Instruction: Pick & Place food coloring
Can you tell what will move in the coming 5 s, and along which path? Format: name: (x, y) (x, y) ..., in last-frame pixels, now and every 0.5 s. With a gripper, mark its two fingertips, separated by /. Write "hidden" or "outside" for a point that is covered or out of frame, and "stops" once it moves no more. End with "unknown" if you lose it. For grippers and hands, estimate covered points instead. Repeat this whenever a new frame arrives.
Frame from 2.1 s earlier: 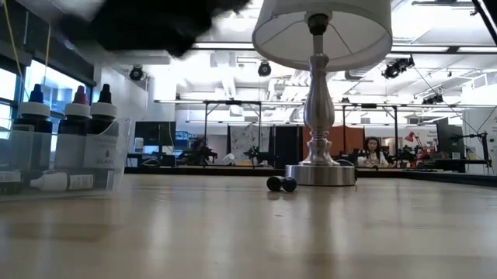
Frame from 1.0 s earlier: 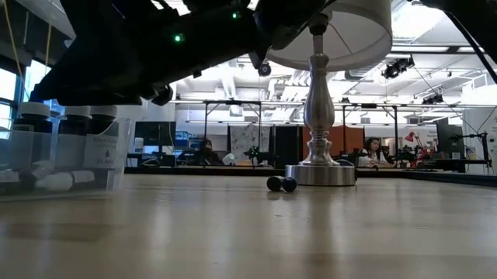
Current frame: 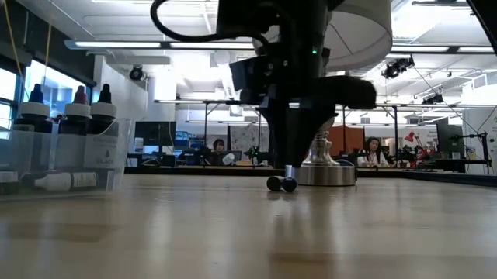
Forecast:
small food coloring bottle: (288, 184) (290, 184) (341, 185) (349, 185) (346, 185) (353, 185) (360, 185) (366, 185) (277, 161) (164, 130) (52, 99)
small food coloring bottle: (273, 184) (273, 184) (259, 183) (276, 184) stops
robot's right gripper: (296, 166)/(282, 161) (308, 187)/(294, 183) (310, 200)/(300, 196) (330, 164)/(321, 162) (357, 162)/(335, 155) (364, 168)/(335, 161) (372, 191)/(344, 184) (375, 194)/(359, 190) (310, 160)/(299, 156) outside (42, 79)/(57, 83)

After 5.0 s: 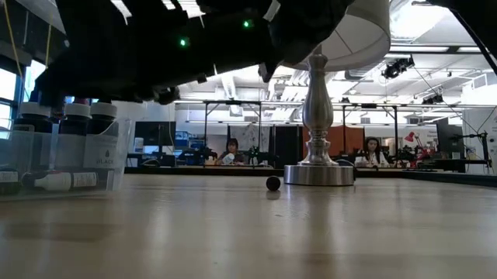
small food coloring bottle: (273, 184) (273, 184) (273, 184) (273, 184) (273, 184) (273, 184) (267, 184) (263, 184) (261, 184) hidden hidden
robot's left gripper: outside outside outside (175, 38)/(183, 21) (265, 119)/(277, 107) (276, 145)/(290, 137) (268, 169)/(282, 164) (268, 181)/(281, 178) (258, 173)/(270, 171) (254, 179)/(262, 179) (208, 95)/(209, 93)
robot's right gripper: (42, 79)/(57, 83) (52, 76)/(73, 82) outside (376, 20)/(362, 35) (436, 53)/(413, 70) (434, 36)/(409, 56) (432, 32)/(407, 52) (432, 33)/(407, 53) (431, 31)/(406, 51) (430, 27)/(405, 48) (429, 26)/(405, 47)

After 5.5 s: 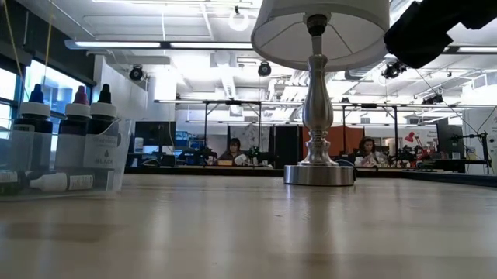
robot's left gripper: outside outside outside outside (67, 14)/(53, 8) (75, 17)/outside (92, 21)/(75, 4) (129, 65)/(121, 55) (131, 71)/(123, 61) stops
robot's right gripper: (409, 28)/(390, 47) (397, 32)/(381, 49) (393, 24)/(376, 40) (382, 25)/(368, 40) outside outside outside outside/(424, 6) outside/(440, 6) (432, 43)/(415, 53) (438, 43)/(418, 52)

